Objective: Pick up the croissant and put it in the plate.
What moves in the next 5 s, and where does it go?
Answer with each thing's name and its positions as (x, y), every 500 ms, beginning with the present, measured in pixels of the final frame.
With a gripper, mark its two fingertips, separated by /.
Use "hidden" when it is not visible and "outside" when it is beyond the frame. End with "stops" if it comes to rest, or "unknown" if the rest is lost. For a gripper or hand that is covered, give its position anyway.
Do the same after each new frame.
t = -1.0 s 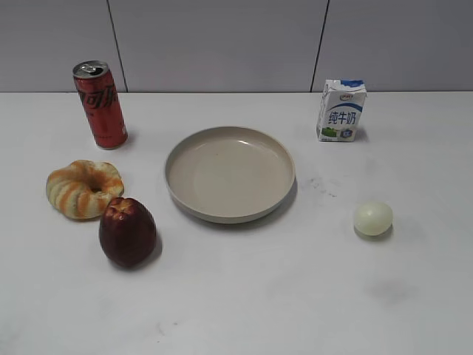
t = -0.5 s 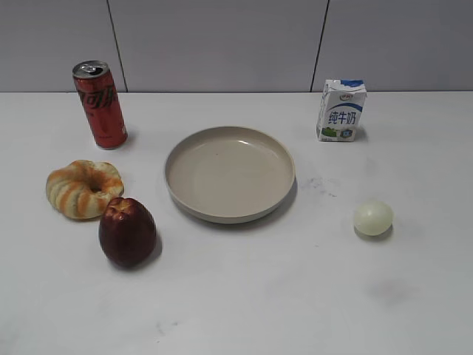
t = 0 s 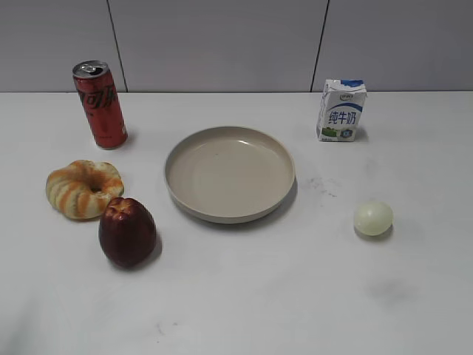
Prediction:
orange-striped ring croissant: (84, 189) (84, 189) (84, 189) (85, 174) (105, 145) (205, 116) (220, 177) (221, 178) stops
robot's left gripper: outside outside/(5, 143) (42, 165)/(84, 172) (68, 192)/(91, 195) (82, 149)/(92, 150) (193, 105)/(203, 108) (206, 170)/(229, 179) (193, 116)/(228, 130) outside/(123, 5) outside outside

